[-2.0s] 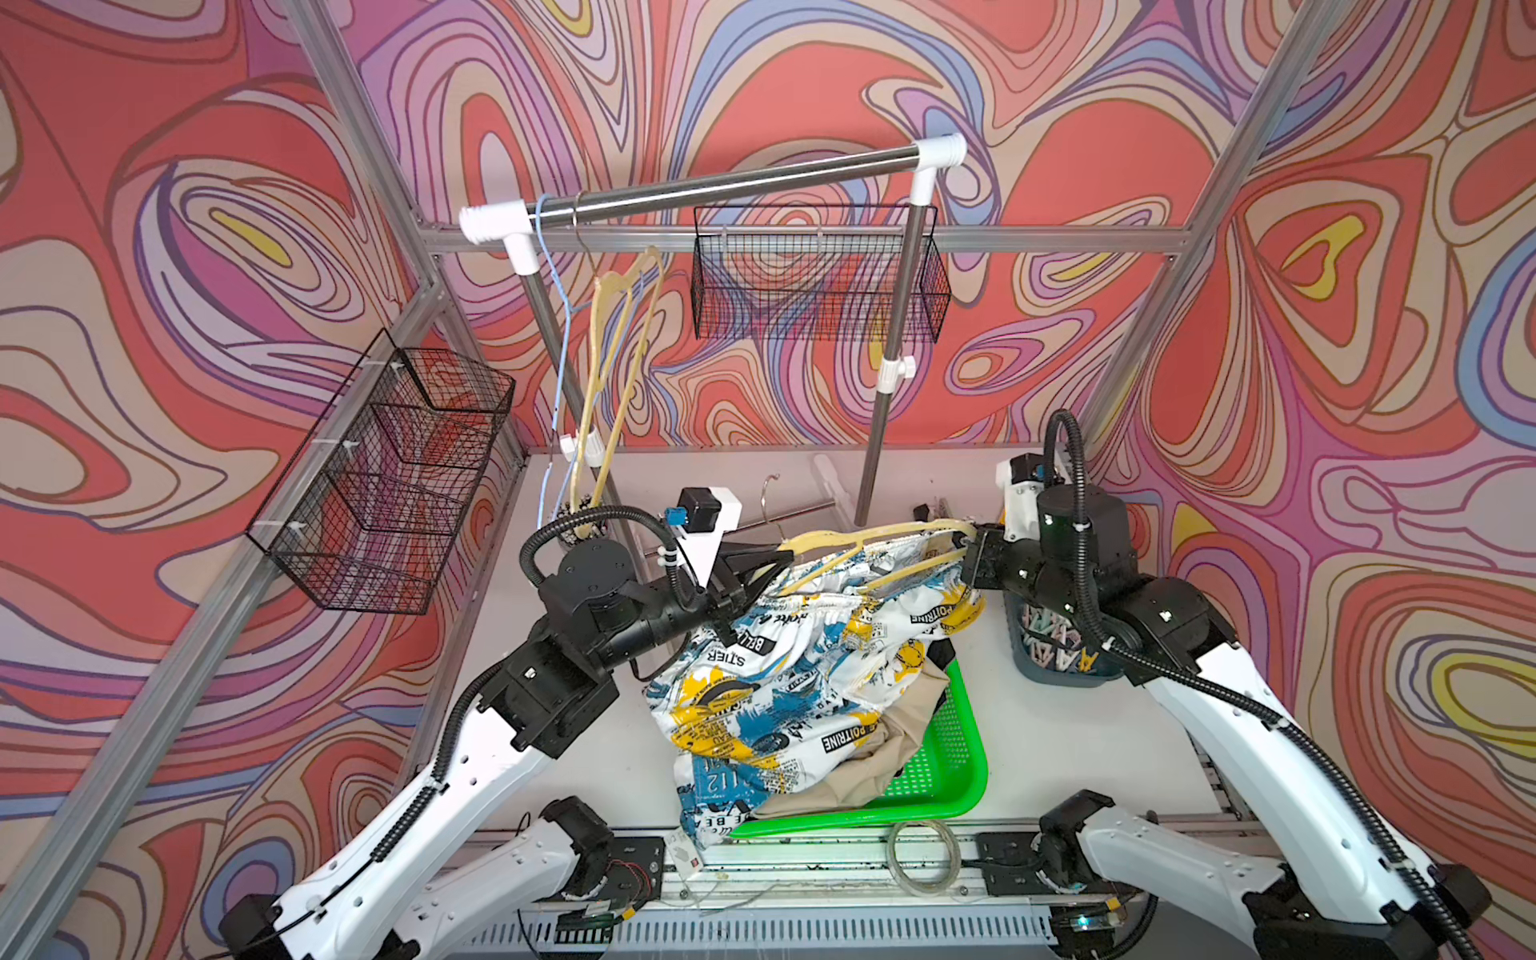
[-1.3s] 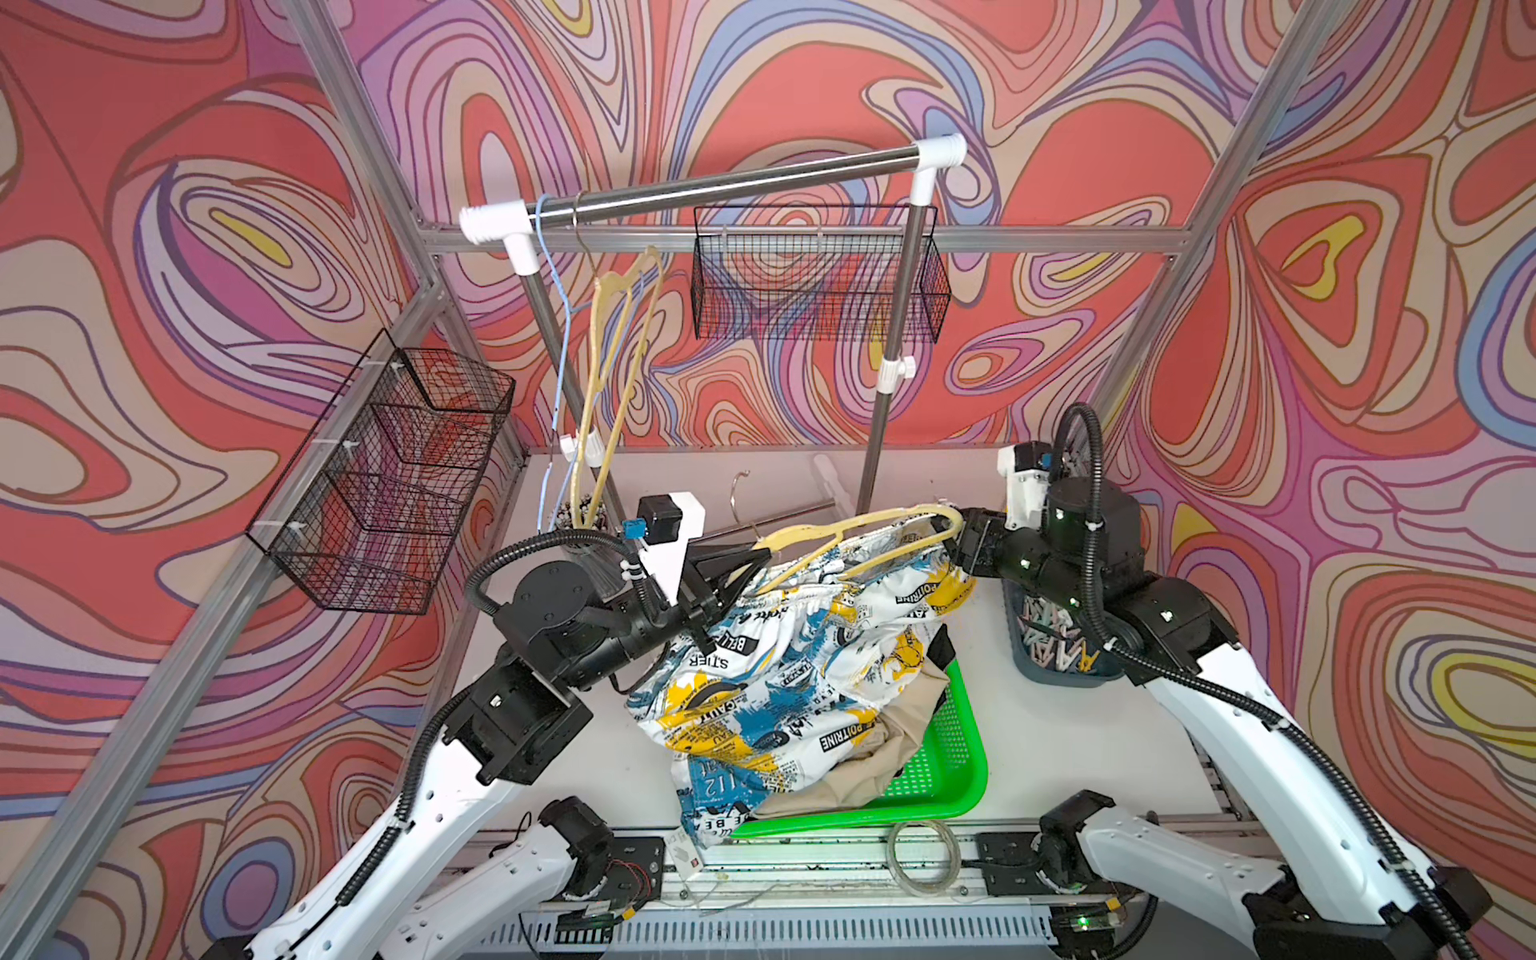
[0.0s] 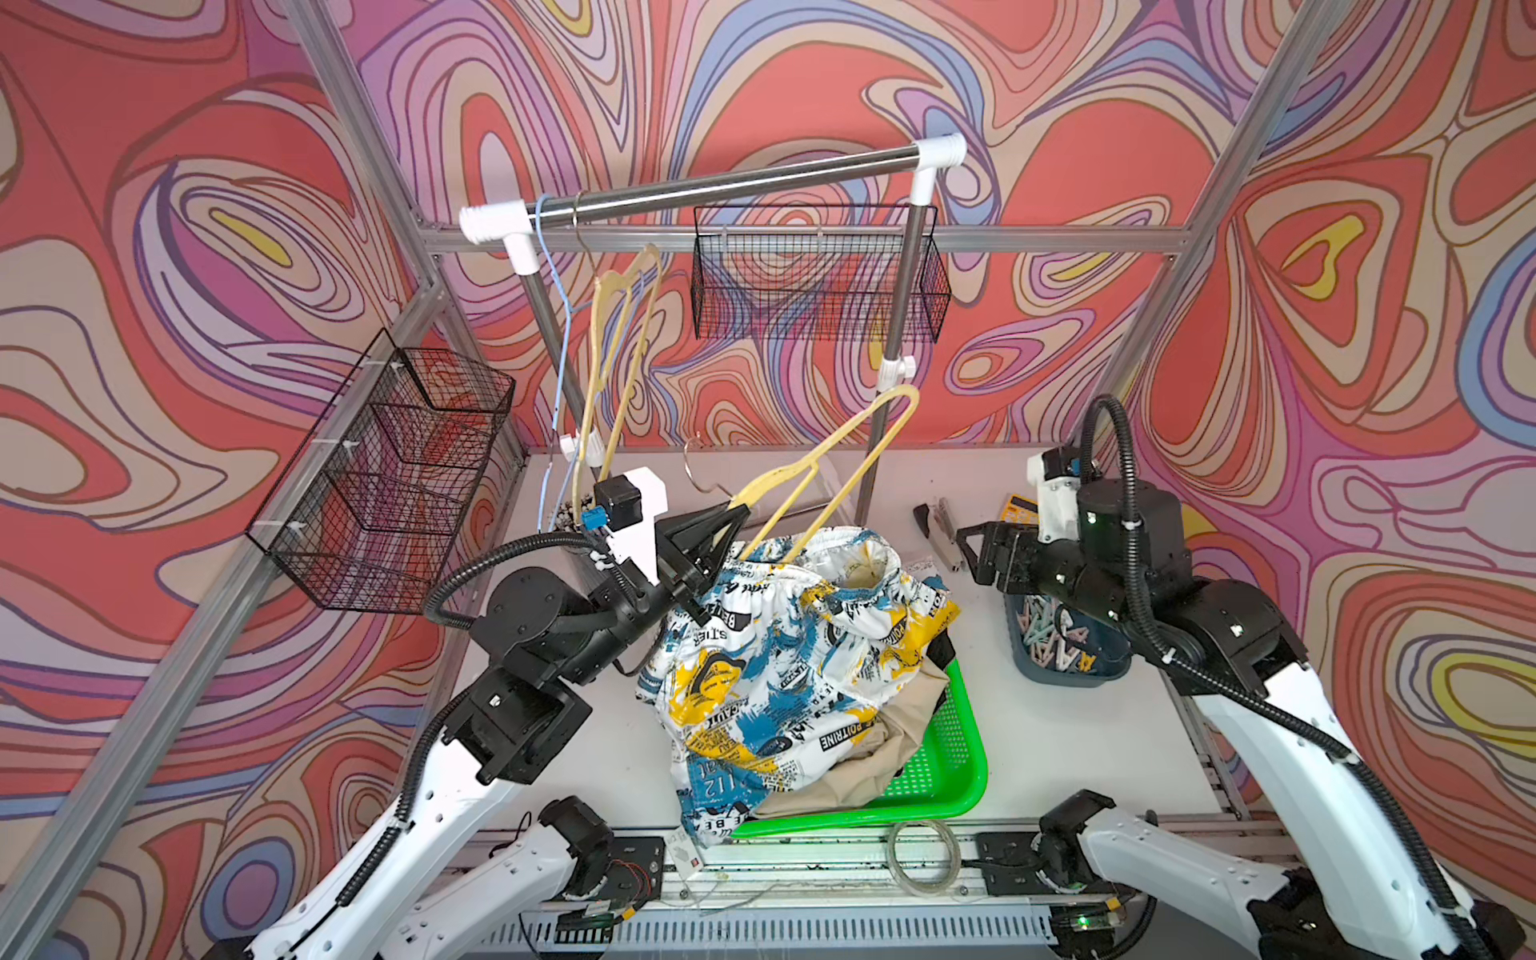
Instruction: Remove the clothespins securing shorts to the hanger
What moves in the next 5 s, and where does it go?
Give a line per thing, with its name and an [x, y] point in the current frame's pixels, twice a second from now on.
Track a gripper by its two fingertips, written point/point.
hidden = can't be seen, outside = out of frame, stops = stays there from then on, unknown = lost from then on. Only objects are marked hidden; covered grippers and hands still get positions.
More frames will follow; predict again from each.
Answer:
yellow plastic hanger: [790, 511] [811, 499] [821, 499] [815, 485] [806, 484] [822, 514] [823, 517] [809, 484] [779, 416] [732, 362] [709, 401]
blue, yellow and white printed shorts: [787, 670] [779, 672] [773, 674] [767, 678] [764, 681] [762, 688] [760, 695] [757, 696] [754, 700] [778, 705] [787, 693]
robot's left gripper: [740, 504]/[743, 506] [763, 490]/[765, 492] [769, 493]/[771, 495] [765, 479]/[768, 481] [759, 478]/[762, 480] [779, 501]/[782, 503] [782, 541]/[784, 544] [772, 464]/[775, 466] [732, 409]/[735, 411] [659, 382]/[663, 384] [658, 392]/[662, 394]
robot's right gripper: [958, 535]/[1013, 537] [834, 607]/[861, 578] [808, 594]/[830, 556] [774, 618]/[774, 618] [757, 642]/[757, 642] [780, 643]/[780, 643] [798, 644]/[798, 644] [767, 670]/[767, 670] [772, 694]/[772, 694] [848, 688]/[848, 688] [872, 671]/[872, 671]

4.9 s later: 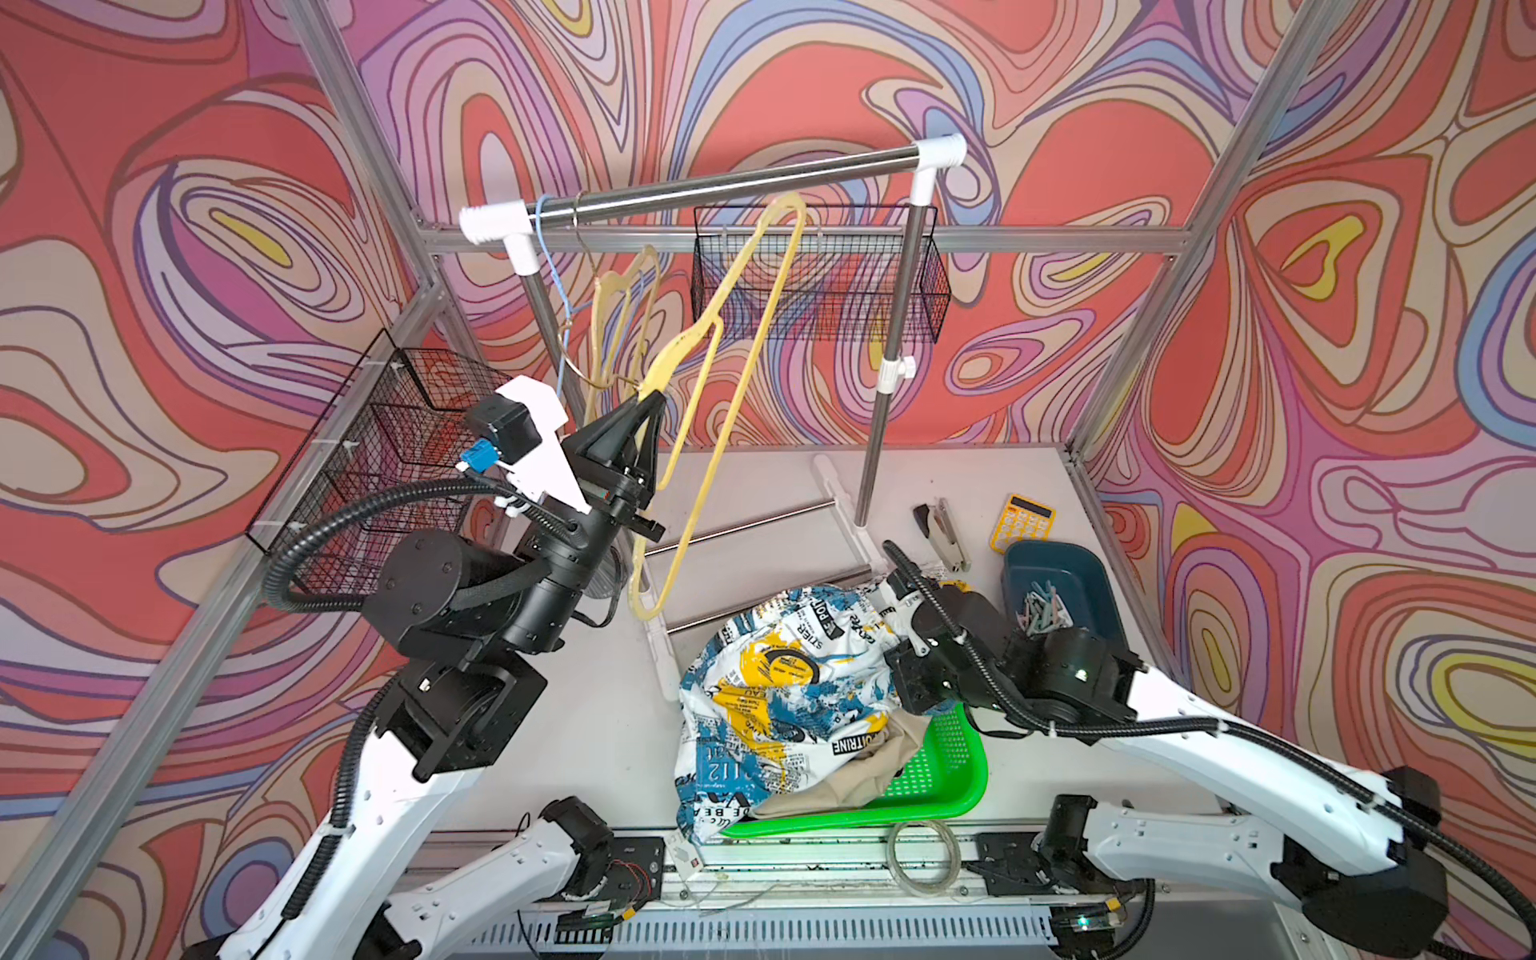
yellow plastic hanger: [710, 401] [706, 402] [701, 403] [705, 380] [712, 359] [712, 339] [703, 326] [681, 336] [646, 354] [641, 359] [670, 356]
light blue wire hanger: [559, 384] hidden hidden hidden hidden hidden [567, 377] [564, 374] [567, 374] [576, 371] [588, 361]
robot's left gripper: [654, 392]/[658, 394] [675, 365]/[679, 367] [694, 328]/[698, 328] [697, 316]/[700, 317] [694, 300]/[696, 301] [685, 281]/[688, 282] [666, 264]/[669, 265] [653, 275]/[656, 276] [608, 291]/[649, 291] [563, 323]/[619, 323] [492, 497]/[541, 499]
robot's right gripper: [887, 658]/[887, 658] [847, 699]/[847, 699] [839, 699]/[839, 699] [838, 699]/[838, 699] [835, 702]/[835, 702] [831, 700]/[831, 700] [831, 700]/[831, 700] [829, 701]/[829, 701] [826, 701]/[826, 701] [824, 699]/[824, 699] [830, 693]/[843, 687]

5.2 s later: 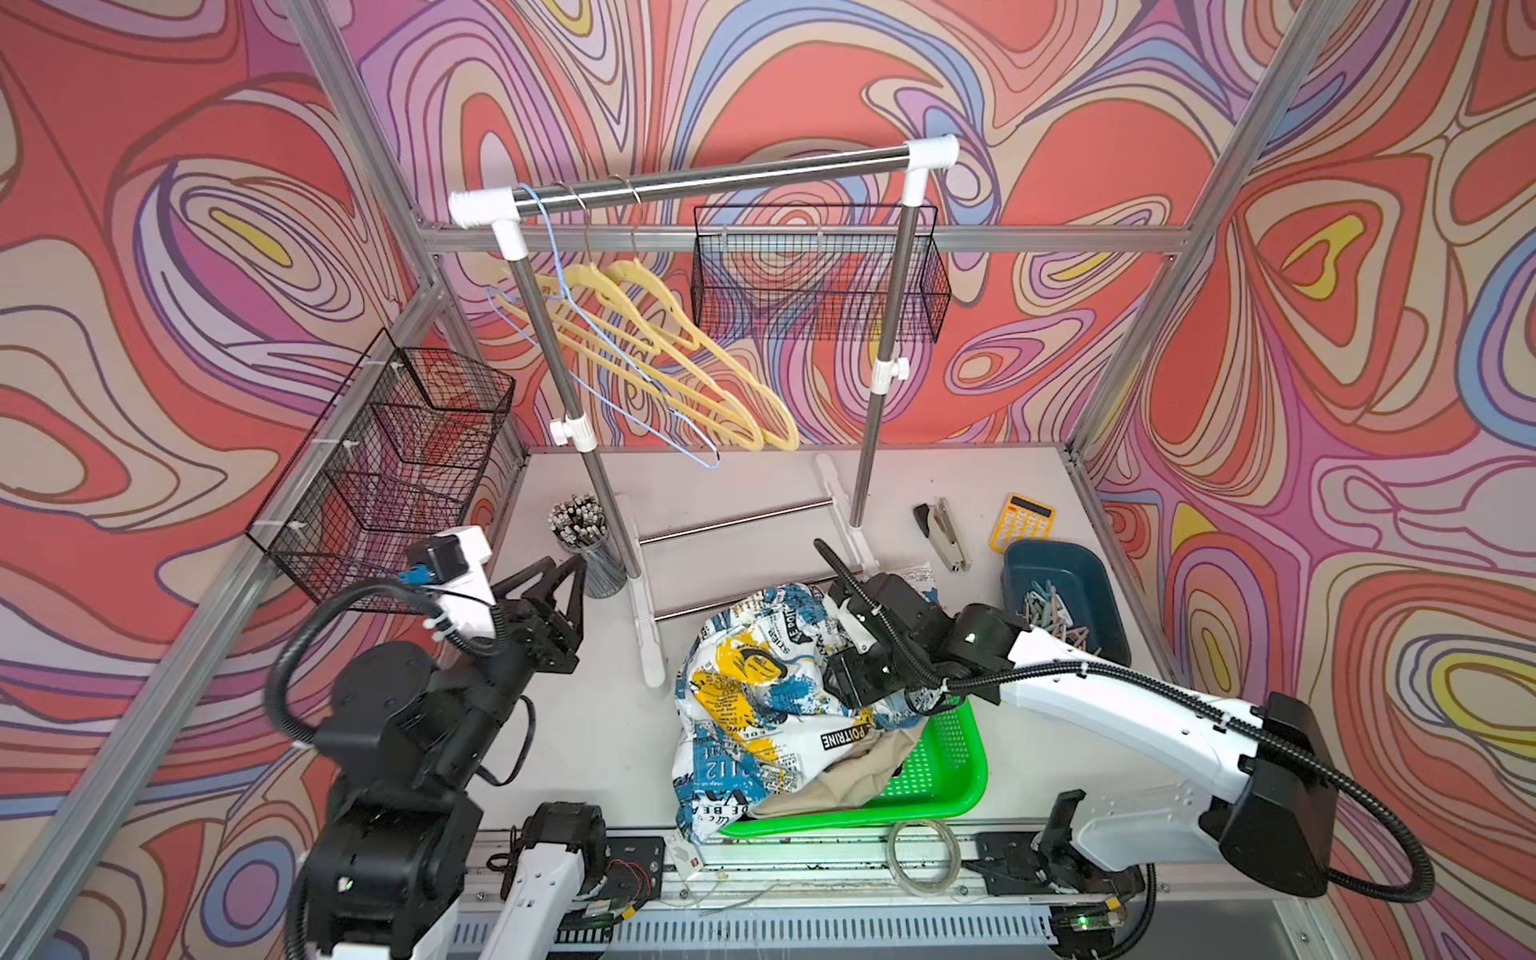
yellow plastic hanger: [682, 355] [683, 354] [680, 354] [672, 356] [667, 359] [659, 363] [648, 366] [638, 368] stops
yellow plastic hanger: [634, 358] [629, 359] [623, 363] [620, 366] [616, 366] [611, 369] [608, 371] [604, 373] [599, 374] stops
light blue wire hanger: [593, 358] [590, 358] [589, 360] [587, 365] [580, 369] [576, 370] [572, 371] [570, 373] [568, 375] [561, 378] [548, 379]
robot's left gripper: [555, 560]/[583, 558] [661, 592]/[661, 592] [761, 643]/[762, 643] [795, 665]/[796, 665] [775, 581]/[800, 590] [667, 611]/[703, 618] [563, 590]/[613, 581] [563, 597]/[606, 587] [580, 583]/[623, 577] stops
robot's right gripper: [824, 683]/[852, 670] [846, 654]/[871, 642] [906, 651]/[914, 650] [877, 693]/[883, 693] [893, 626]/[912, 625] [940, 600]/[968, 600] [996, 548]/[1037, 559] [1020, 558]/[1061, 570] [1033, 558]/[1072, 571] [1033, 556]/[1073, 570] [991, 554]/[1033, 563]

